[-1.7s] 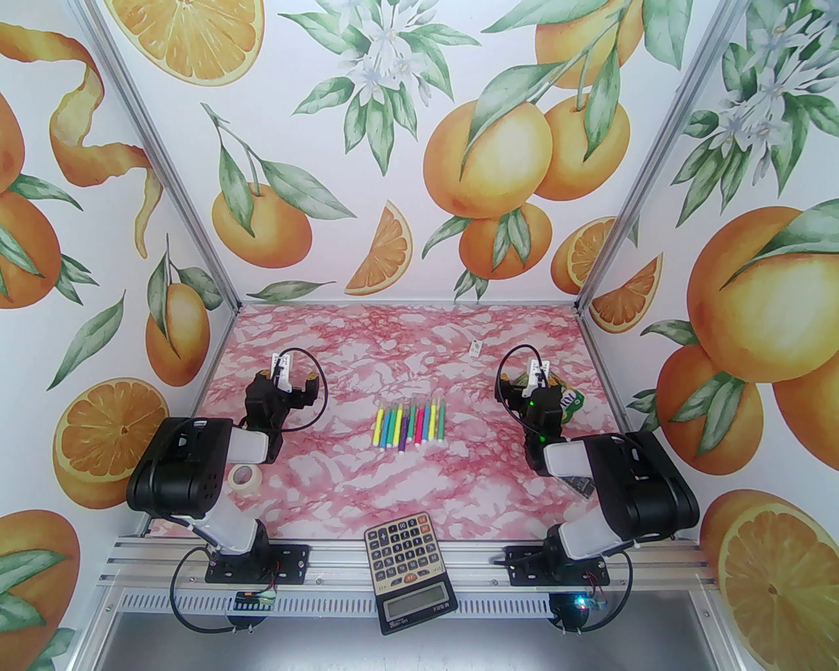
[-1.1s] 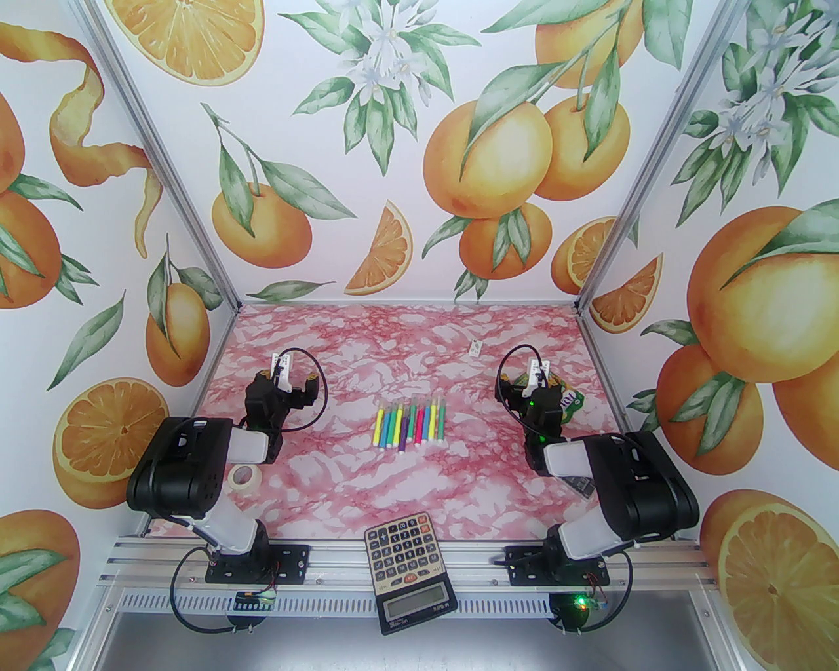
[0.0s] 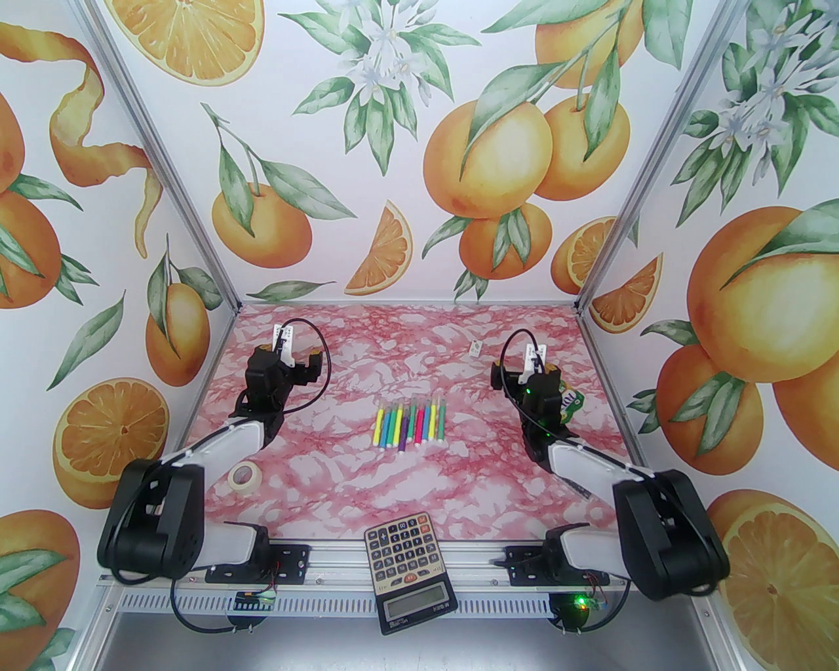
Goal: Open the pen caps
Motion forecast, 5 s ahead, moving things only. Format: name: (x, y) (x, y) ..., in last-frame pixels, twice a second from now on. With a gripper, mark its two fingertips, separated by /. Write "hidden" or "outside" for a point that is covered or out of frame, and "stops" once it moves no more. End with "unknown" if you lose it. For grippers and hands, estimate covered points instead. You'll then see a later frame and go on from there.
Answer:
green highlighter pen: (442, 421) (442, 421) (442, 421) (442, 421) (443, 421) (443, 421) (446, 420) (448, 415) (441, 410) (421, 406) (409, 402)
clear pen cap: (442, 397) (442, 397) (442, 397) (442, 397) hidden hidden hidden hidden hidden (413, 381) (399, 377)
left gripper: (264, 346)/(319, 349) (285, 358)/(324, 358) (306, 369)/(330, 368) (322, 379)/(334, 376) (321, 380)/(333, 378) (320, 381)/(332, 379) (321, 382)/(333, 379) (328, 384)/(340, 382) (351, 386)/(360, 382) (379, 382)/(383, 376) (395, 379)/(398, 372)
right gripper: (494, 363)/(552, 364) (472, 382)/(514, 383) (450, 401)/(475, 401) (433, 417)/(445, 416) (435, 419)/(447, 418) (437, 421)/(448, 419) (442, 420)/(450, 418) (444, 416)/(452, 415) (437, 412)/(444, 410) (417, 407)/(424, 404) (405, 403)/(411, 399)

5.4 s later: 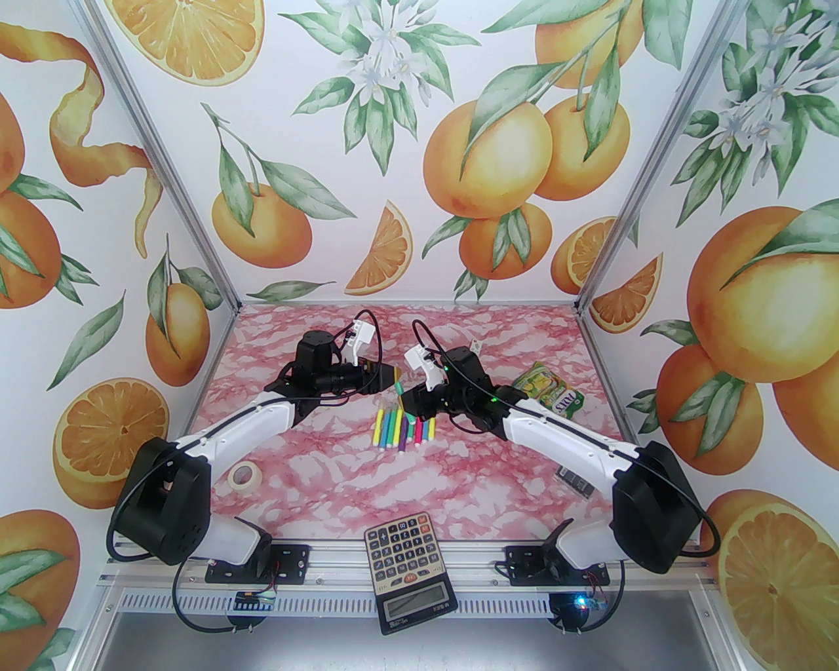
green highlighter pen: (406, 402) (407, 401) (408, 398) (409, 394) (410, 393) (410, 393) (411, 392) (411, 391) (425, 410) (420, 401) (416, 394)
left gripper: (399, 377)/(400, 372) (400, 375)/(401, 370) (401, 371)/(403, 368) (402, 368)/(403, 366) (399, 368)/(401, 365) (397, 367)/(398, 365) (394, 367)/(395, 364) (389, 367)/(390, 364) (368, 350)/(367, 346) (386, 360)/(386, 352) (404, 364)/(404, 358)
right gripper: (402, 402)/(409, 398) (402, 401)/(409, 397) (403, 400)/(411, 396) (404, 397)/(412, 393) (405, 396)/(412, 392) (406, 395)/(413, 390) (407, 395)/(413, 389) (410, 396)/(415, 389) (420, 413)/(426, 406) (417, 404)/(422, 398) (413, 398)/(418, 392)

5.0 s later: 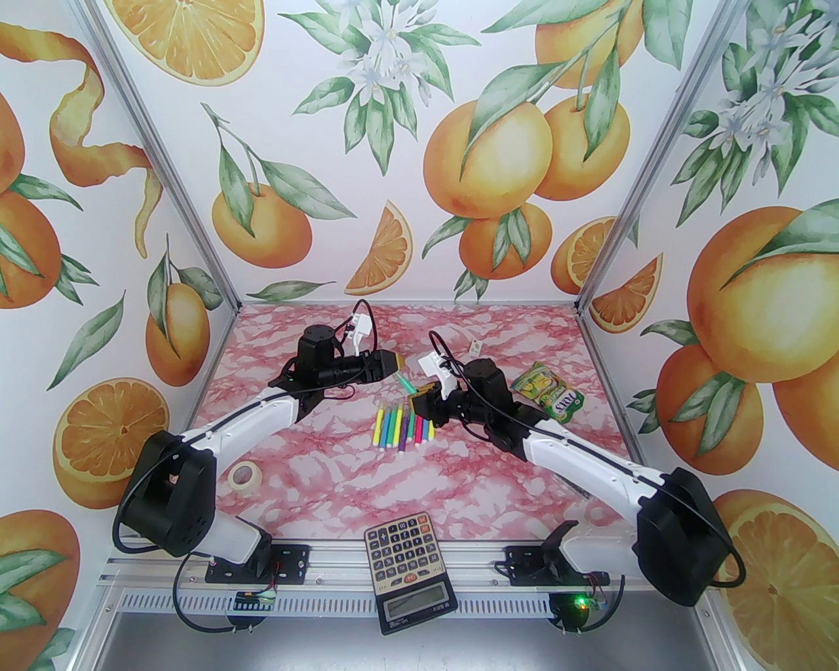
green highlighter pen: (416, 394) (416, 394) (416, 395) (426, 404) (443, 390) (455, 380) (461, 383) (467, 387) (471, 391) stops
clear pen cap: (397, 371) (397, 371) (395, 370) (375, 354) hidden hidden hidden hidden hidden hidden (323, 384)
left gripper: (404, 364)/(404, 358) (407, 364)/(407, 360) (406, 362)/(406, 359) (379, 349)/(379, 346) (348, 356)/(348, 354) (329, 375)/(330, 374) (328, 378)/(330, 376) (327, 380)/(329, 379) (326, 381)/(331, 380) (325, 381)/(335, 379) (325, 373)/(337, 371)
right gripper: (413, 398)/(418, 392) (413, 398)/(418, 392) (414, 399)/(419, 393) (424, 409)/(430, 403) (440, 398)/(448, 394) (452, 390)/(460, 387) (458, 393)/(466, 391) (463, 395)/(471, 394) (466, 398)/(476, 397) (464, 397)/(477, 395) (448, 399)/(461, 397)

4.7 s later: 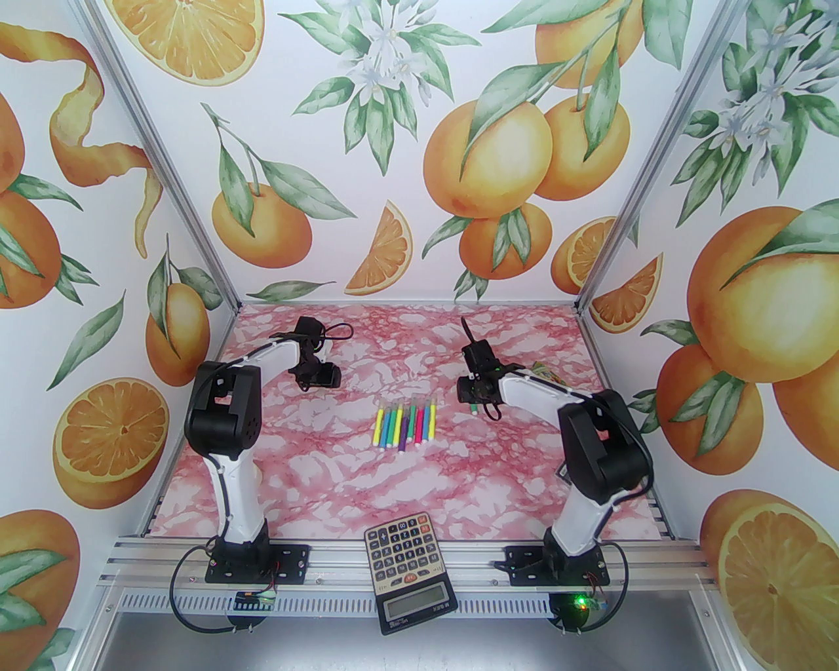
yellow highlighter pen: (433, 419) (433, 419) (433, 419) (433, 419) (435, 419) (438, 419) (439, 417) (442, 413) (439, 405) (421, 403) (410, 409)
clear pen cap: (434, 397) (434, 397) (434, 397) (434, 397) (434, 397) hidden hidden hidden (429, 379) (412, 378) (400, 384)
left gripper: (325, 380)/(337, 379) (325, 368)/(337, 366) (350, 394)/(359, 389) (351, 401)/(361, 394) (350, 398)/(359, 392) (348, 396)/(357, 391) (345, 401)/(355, 396) (349, 399)/(358, 394) (359, 397)/(367, 391) (382, 394)/(386, 388) (400, 389)/(402, 383)
right gripper: (463, 394)/(477, 393) (438, 402)/(451, 400) (427, 417)/(439, 414) (426, 422)/(438, 421) (430, 423)/(442, 422) (434, 421)/(443, 420) (435, 419)/(443, 417) (438, 415)/(446, 414) (435, 409)/(443, 407) (418, 407)/(425, 403) (406, 409)/(413, 405)

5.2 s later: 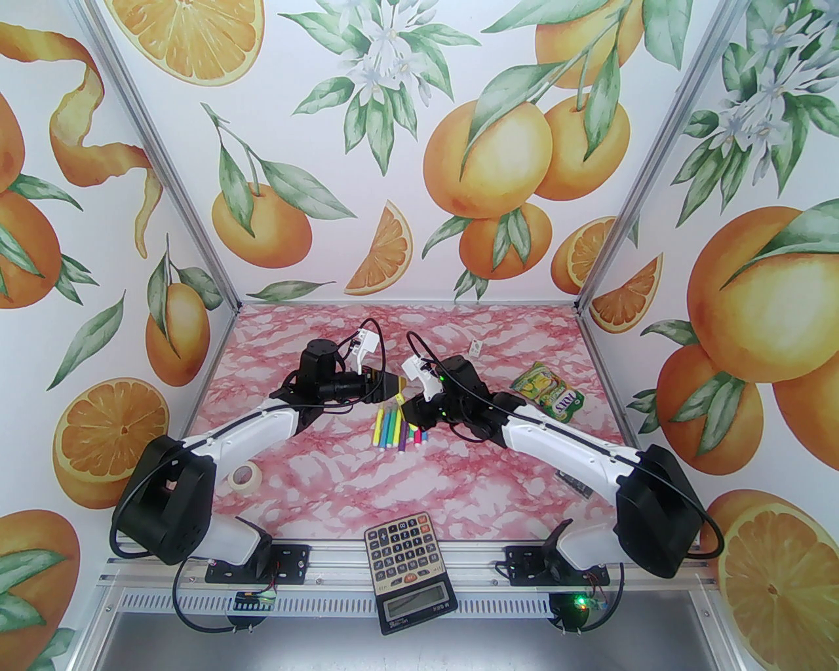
yellow highlighter pen: (408, 413) (406, 412) (408, 409) (409, 406) (409, 406) (417, 418) (437, 402) (456, 386) (471, 385) (483, 387) (483, 390)
left gripper: (405, 387)/(406, 380) (404, 383)/(405, 380) (404, 381)/(406, 378) (405, 379)/(406, 376) (405, 379)/(406, 376) (396, 367)/(397, 364) (372, 371)/(373, 368) (347, 375)/(348, 373) (326, 380)/(328, 378) (311, 384)/(313, 383) (311, 383)/(313, 382)
right gripper: (402, 410)/(410, 406) (402, 410)/(410, 406) (402, 409)/(411, 405) (402, 408)/(412, 404) (402, 408)/(412, 404) (412, 421)/(419, 417) (432, 409)/(440, 405) (453, 397)/(461, 394) (468, 393)/(476, 391) (479, 391)/(487, 390) (479, 392)/(487, 391)

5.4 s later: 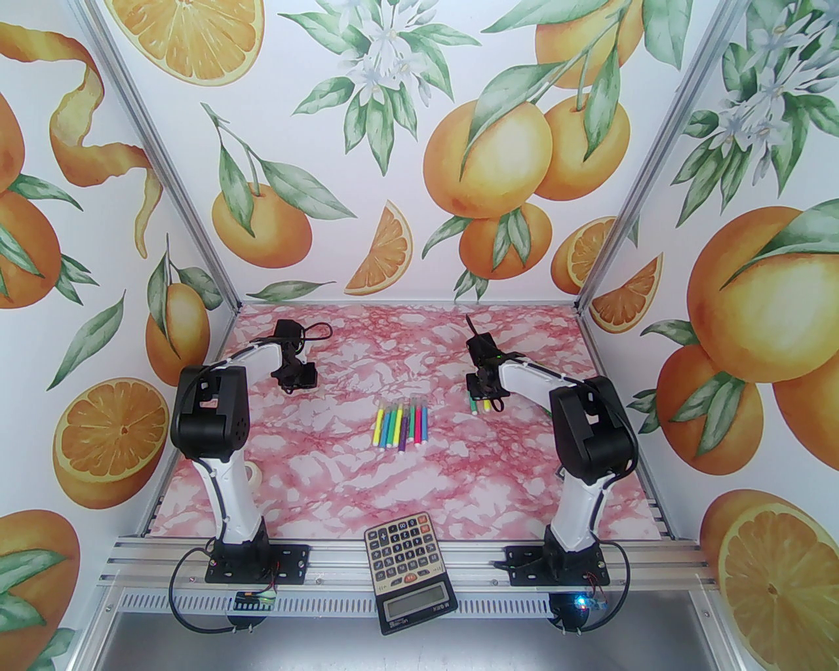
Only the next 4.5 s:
left gripper: (311, 383)/(313, 381) (309, 383)/(317, 381) (315, 383)/(325, 381) (333, 383)/(343, 380) (350, 384)/(360, 379) stops
right gripper: (480, 393)/(488, 392) (477, 394)/(488, 393) (467, 397)/(480, 395) (446, 403)/(459, 401) (425, 409)/(437, 406) (418, 419)/(429, 416) (420, 424)/(431, 421) (425, 425)/(434, 422) stops

